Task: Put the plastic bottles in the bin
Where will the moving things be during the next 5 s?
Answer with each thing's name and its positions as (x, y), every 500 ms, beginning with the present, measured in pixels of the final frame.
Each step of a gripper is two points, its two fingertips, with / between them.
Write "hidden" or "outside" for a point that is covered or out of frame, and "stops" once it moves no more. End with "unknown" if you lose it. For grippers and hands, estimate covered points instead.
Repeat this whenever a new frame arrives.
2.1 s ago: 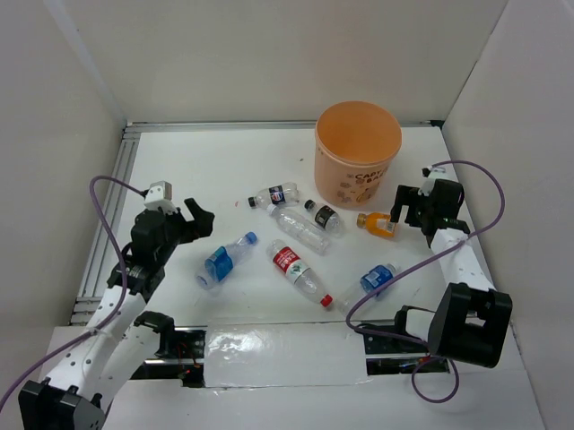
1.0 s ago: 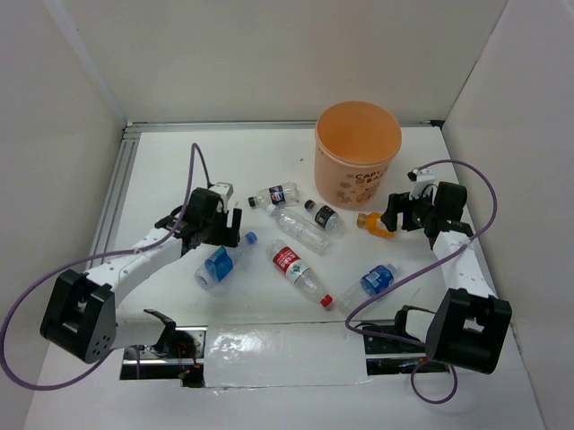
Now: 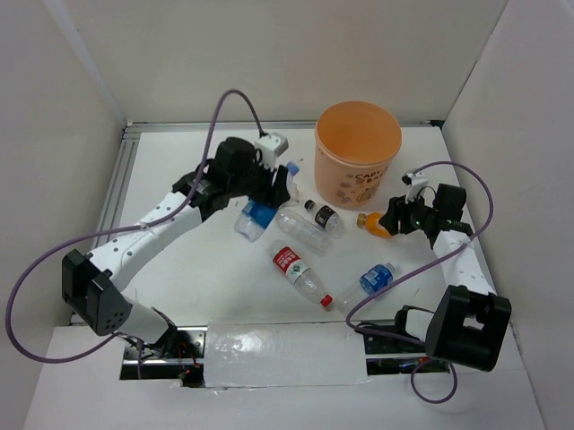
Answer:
blue-label bottle with blue cap: (265, 204) (329, 138) (356, 130) (358, 154) stops
small orange bottle: (378, 224) (378, 224) (378, 224) (377, 222) (374, 217) (367, 184) (360, 122) hidden hidden hidden hidden
small Pepsi bottle: (274, 195) (274, 195) (274, 195) (274, 195) (274, 195) (274, 195) (275, 194) (279, 181) (295, 140) (345, 97) (374, 153)
robot's left gripper: (274, 187)/(290, 197) (345, 107)/(359, 115) (354, 100)/(368, 100) (333, 113)/(358, 116) (259, 165)/(284, 175) (259, 179)/(280, 194) (263, 185)/(282, 199) (276, 187)/(277, 187) (283, 141)/(284, 142) (341, 94)/(342, 94) (345, 109)/(366, 120)
robot's right gripper: (379, 221)/(394, 215) (373, 229)/(390, 218) (373, 231)/(391, 216) (376, 232)/(391, 213) (379, 234)/(384, 217) (376, 194)/(382, 171) (357, 137)/(374, 105) (358, 156)/(377, 123) (361, 194)/(377, 164) (363, 234)/(374, 206) (366, 266)/(365, 234)

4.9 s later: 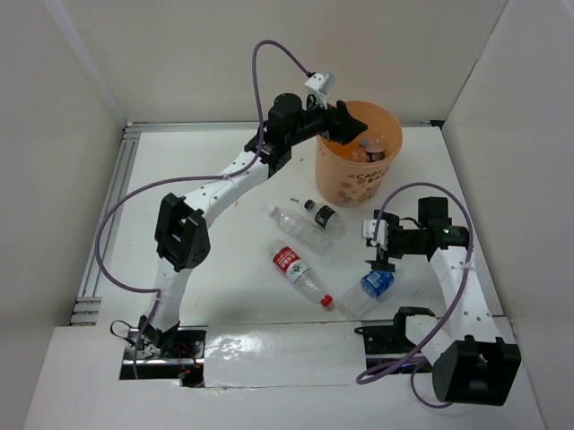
blue-label bottle with white cap: (369, 288) (369, 288) (364, 288) (344, 178) (346, 130) (345, 152) stops
red-label bottle with red cap: (299, 272) (299, 272) (299, 272) (297, 271) (297, 272) (299, 268) (316, 182) (355, 116) (369, 147) (373, 156) (373, 156)
clear unlabelled bottle: (300, 228) (300, 228) (300, 228) (300, 228) (300, 228) (300, 228) (300, 228) (300, 228) (300, 228) (299, 228) (305, 202)
robot's left gripper: (347, 115)/(366, 125) (279, 162)/(303, 173) (256, 246)/(281, 242) (265, 258)/(289, 246) (273, 270)/(299, 260) (287, 270)/(298, 266) (305, 187)/(318, 189) (343, 100)/(361, 99) (310, 114)/(342, 114) (200, 199)/(231, 196) (222, 242)/(249, 242)
robot's right gripper: (365, 260)/(367, 227) (373, 294)/(361, 264) (367, 303)/(358, 290) (340, 188)/(341, 166) (333, 141)/(346, 111) (362, 132)/(384, 105) (394, 181)/(394, 181) (372, 236)/(386, 213) (331, 246)/(335, 222) (292, 230)/(305, 208) (290, 235)/(293, 227)

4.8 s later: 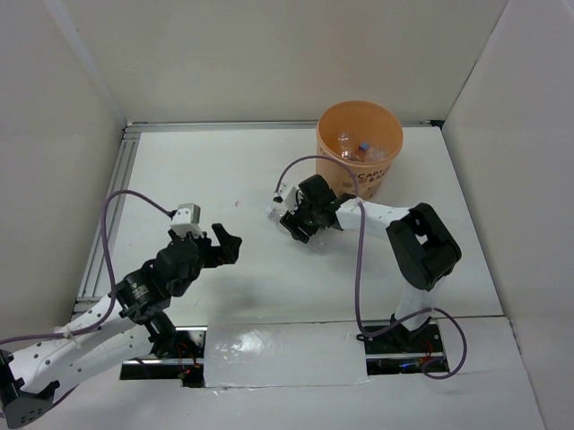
clear unlabelled bottle: (299, 228) (318, 146) (340, 102) (353, 132) (352, 147) stops
small black-label bottle: (326, 218) (326, 218) (326, 218) (326, 216) (328, 213) (324, 210) (326, 210) (329, 210) (329, 210) (322, 211) (311, 200)
robot's left gripper: (212, 239)/(240, 238) (238, 245)/(262, 248) (289, 228)/(313, 223) (308, 216)/(328, 201) (320, 222)/(342, 207) (323, 227)/(327, 224) (297, 236)/(318, 222) (307, 217)/(325, 200) (315, 215)/(333, 197) (320, 221)/(332, 206) (295, 232)/(312, 223)
robot's right gripper: (293, 238)/(302, 222) (275, 171)/(280, 158) (341, 102)/(356, 90) (372, 132)/(395, 121) (402, 151)/(427, 143) (401, 170)/(423, 162) (398, 181)/(419, 172) (396, 187)/(417, 177) (394, 190)/(415, 180) (392, 194)/(413, 184) (392, 212)/(398, 206)

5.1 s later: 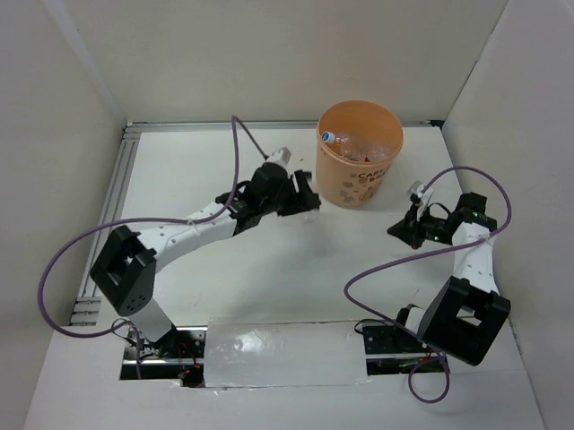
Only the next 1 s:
small black-label bottle: (308, 196) (359, 114) (371, 132)
robot's left gripper: (302, 206)/(320, 202) (354, 118)/(373, 119) (345, 132)/(373, 134)
robot's right gripper: (388, 230)/(388, 230) (380, 255)/(391, 236) (380, 252)/(396, 233)

